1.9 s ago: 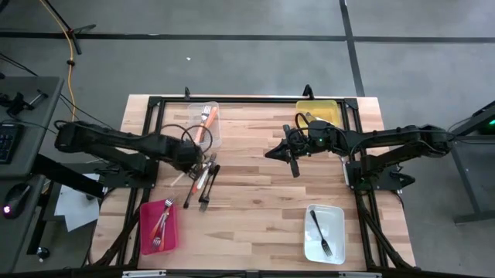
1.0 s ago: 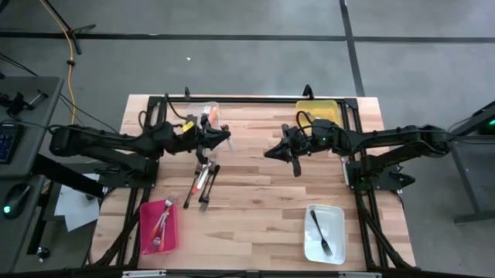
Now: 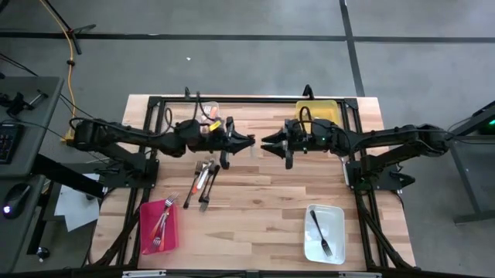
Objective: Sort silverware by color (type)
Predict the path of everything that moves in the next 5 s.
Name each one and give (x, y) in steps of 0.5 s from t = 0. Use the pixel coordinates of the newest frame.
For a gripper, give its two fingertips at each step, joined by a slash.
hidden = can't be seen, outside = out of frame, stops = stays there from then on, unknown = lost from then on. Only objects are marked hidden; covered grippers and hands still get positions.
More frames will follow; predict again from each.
white-handled fork: (252, 146) (255, 145) (255, 145) (255, 145) (260, 142) (272, 134) (286, 131) (297, 125) (310, 114) (316, 111) (317, 114)
robot's left gripper: (255, 141)/(255, 141) (259, 140)/(259, 141) (259, 140)/(259, 140) (259, 140)/(259, 140) (259, 140)/(259, 143) (245, 136)/(245, 145) (227, 132)/(227, 139) (227, 135)/(227, 135) stops
robot's right gripper: (261, 146)/(262, 140) (256, 153)/(255, 142) (251, 149)/(251, 144) (252, 150)/(252, 149) (253, 153)/(253, 153) (269, 140)/(269, 139) (286, 133)/(286, 132) (286, 133)/(286, 132) (292, 112)/(292, 112) (319, 101)/(320, 100) (322, 116)/(322, 116)

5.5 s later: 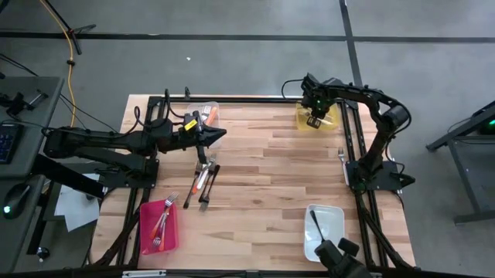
robot's right gripper: (319, 117)/(320, 115) (320, 120)/(322, 116) (314, 115)/(320, 107) (290, 121)/(292, 112) (274, 137)/(275, 127) (273, 145)/(272, 134) (273, 145)/(272, 134) (272, 144)/(272, 135) (272, 140)/(272, 140) stops

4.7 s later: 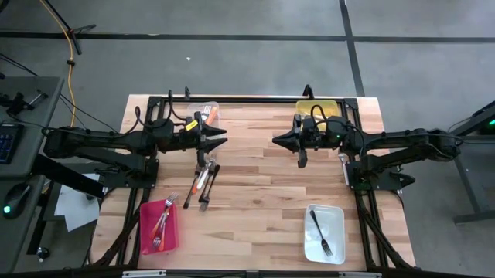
robot's left gripper: (227, 133)/(228, 139) (226, 130)/(228, 141) (193, 149)/(201, 155) (191, 165)/(199, 168) (196, 163)/(203, 167) (196, 162)/(202, 167) (199, 162)/(203, 167) (200, 164)/(203, 169) (202, 166)/(202, 167) (204, 165)/(204, 165) (210, 163)/(210, 163)

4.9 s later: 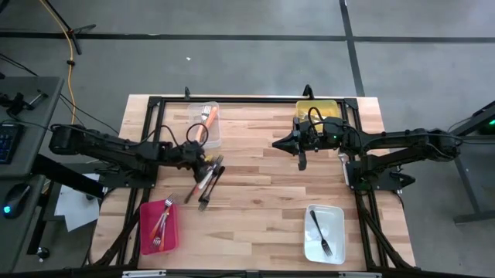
black fork: (196, 184) (203, 177) (213, 170) (223, 164) (233, 158) (239, 154) (247, 153) (247, 154) (245, 155) (258, 145) (276, 139)
robot's left gripper: (208, 163)/(208, 163) (210, 158)/(210, 158) (212, 152)/(212, 152) (221, 144)/(221, 144) (230, 137)/(230, 137) (237, 134)/(237, 134) (247, 134)/(247, 134) (244, 134)/(244, 134) (244, 135)/(245, 136) (227, 129)/(229, 138) (213, 129)/(213, 137)
robot's right gripper: (272, 145)/(272, 145) (272, 145)/(272, 145) (272, 146)/(272, 146) (268, 153)/(268, 153) (250, 155)/(250, 155) (244, 152)/(245, 144) (244, 153)/(244, 145) (244, 151)/(244, 149) (245, 151)/(245, 151) (254, 144)/(254, 144) (282, 136)/(282, 136)

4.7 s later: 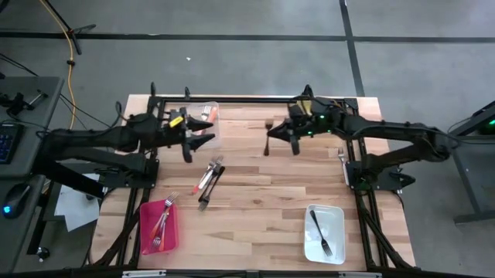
black fork: (268, 137) (283, 140) (290, 149) (311, 193) (321, 222) (323, 234) stops
robot's left gripper: (214, 125)/(215, 135) (213, 133)/(214, 135) (213, 133)/(213, 133) (211, 123)/(211, 123) (210, 122)/(210, 122) (210, 122)/(210, 122) (210, 122)/(210, 122) (210, 122)/(210, 122) (210, 122)/(210, 122) (213, 131)/(213, 131) (217, 136)/(217, 136)
robot's right gripper: (267, 134)/(267, 134) (287, 138)/(287, 138) (287, 138)/(287, 138) (308, 192)/(308, 192) (320, 216)/(320, 216) (323, 226)/(323, 226) (323, 228)/(323, 228) (321, 231)/(327, 228) (313, 219)/(319, 215) (269, 164)/(271, 156) (262, 141)/(262, 132)

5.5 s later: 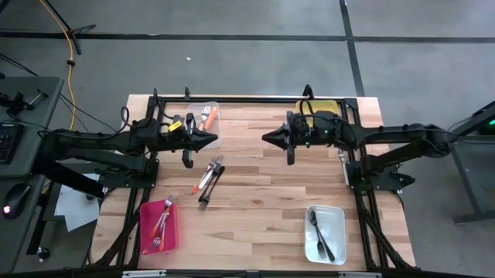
black fork: (212, 188) (212, 188) (212, 188) (212, 188) (212, 188) (212, 188) (213, 188) (216, 190) (223, 160) (230, 144) (234, 138)
robot's left gripper: (218, 137)/(218, 137) (218, 137)/(218, 137) (218, 134)/(219, 142) (215, 148)/(218, 158) (212, 177)/(219, 184) (213, 184)/(220, 190) (214, 185)/(217, 188) (217, 188)/(217, 188) (224, 161)/(224, 161) (235, 138)/(235, 138) (235, 136)/(235, 136)
robot's right gripper: (263, 138)/(263, 137) (263, 137)/(263, 137) (263, 137)/(263, 137) (263, 137)/(263, 137) (264, 139)/(264, 139) (264, 140)/(264, 140) (264, 141)/(264, 141) (264, 141)/(264, 141) (276, 142)/(276, 142) (277, 143)/(277, 143) (266, 146)/(266, 146)

